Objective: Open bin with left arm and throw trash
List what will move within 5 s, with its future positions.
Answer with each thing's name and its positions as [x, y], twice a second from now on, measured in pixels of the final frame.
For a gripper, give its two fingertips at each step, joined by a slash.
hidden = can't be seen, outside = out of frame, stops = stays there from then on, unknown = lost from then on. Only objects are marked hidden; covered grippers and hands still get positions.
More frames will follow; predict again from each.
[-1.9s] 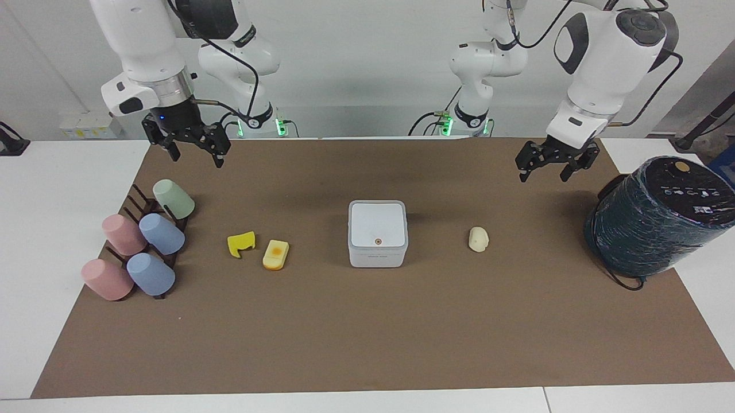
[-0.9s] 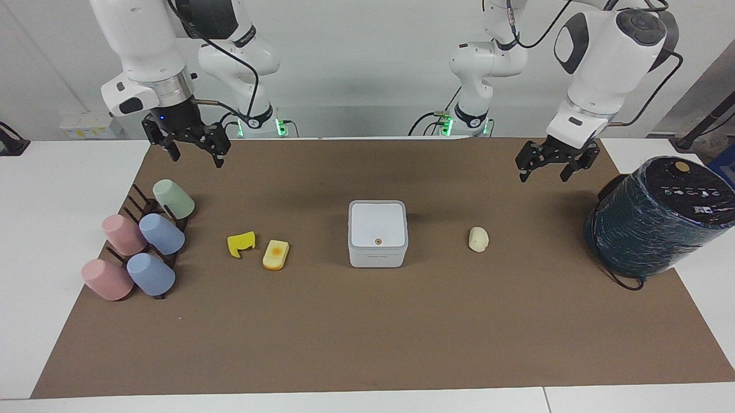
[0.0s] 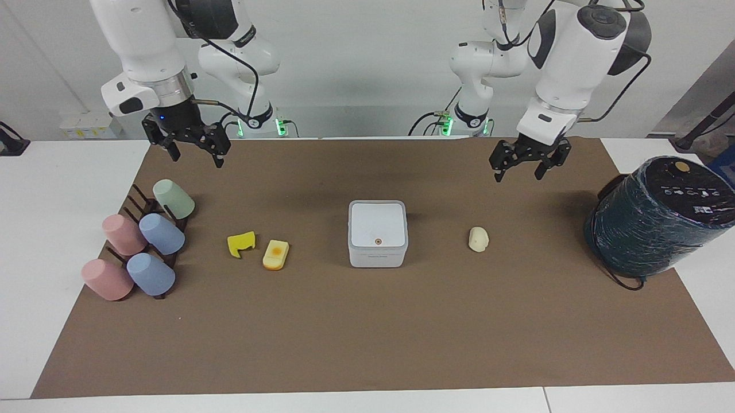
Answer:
robot's left gripper: [498, 180]/[536, 177] [440, 195]/[475, 190] [402, 212]/[434, 205] [398, 222]/[412, 219] [385, 235]/[393, 233] [383, 242]/[387, 241] [379, 245]/[382, 244] [384, 241]/[388, 239] [436, 238]/[441, 236] [484, 241]/[493, 240] [475, 239]/[500, 238]
robot's right gripper: [178, 158]/[218, 164] [178, 158]/[218, 164] [178, 158]/[218, 164] [178, 158]/[218, 164] [178, 158]/[218, 164] [175, 158]/[215, 165] [174, 166]/[214, 173] [193, 205]/[229, 210] [214, 238]/[245, 242] [223, 243]/[249, 247] [235, 250]/[238, 251]

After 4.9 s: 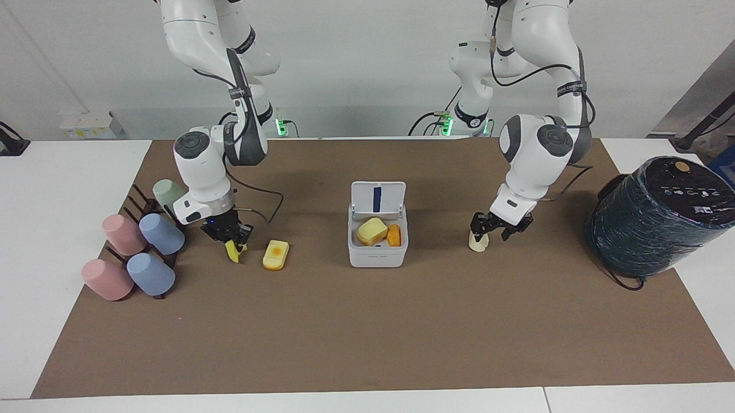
yellow peel scrap: [234, 249] [273, 242] [335, 230] [367, 231] [364, 242] stops
yellow-orange food scrap: [276, 255] [276, 255] [276, 255] [276, 255] [276, 255] [276, 255] [276, 255] [275, 256] [279, 258] [311, 248] [348, 232]
cream oval scrap: [478, 239] [478, 240] [478, 241] [480, 241] [466, 236] [428, 229] [396, 231] [386, 239] stops
robot's left gripper: [478, 240]/[503, 239] [472, 239]/[495, 238] [476, 239]/[483, 239] [481, 242]/[485, 242] [473, 234]/[477, 234] [430, 226]/[434, 225] [395, 223]/[400, 222] [387, 222]/[409, 217] [446, 218]/[470, 212] [520, 210]/[546, 208] [538, 192]/[574, 192]
robot's right gripper: [230, 249]/[240, 250] [273, 242]/[274, 242] [341, 232]/[342, 232] [370, 218]/[381, 220] [334, 222]/[365, 228] [269, 244]/[301, 249] [252, 249]/[282, 254] [261, 253]/[284, 256] [273, 259]/[276, 259] [309, 243]/[311, 244] [353, 229]/[355, 229]

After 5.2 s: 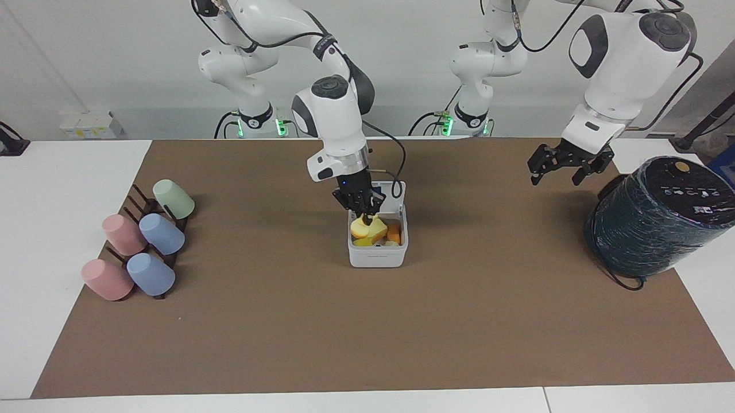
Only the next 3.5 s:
yellow-orange food scrap: [362, 226] [353, 215] [372, 233] [377, 237] stops
robot's right gripper: [362, 222]/[368, 224] [351, 214]/[380, 221] [357, 211]/[389, 217] [309, 212]/[342, 218] [221, 193]/[259, 197] [195, 167]/[235, 172] [189, 164]/[229, 168] [189, 164]/[229, 168]

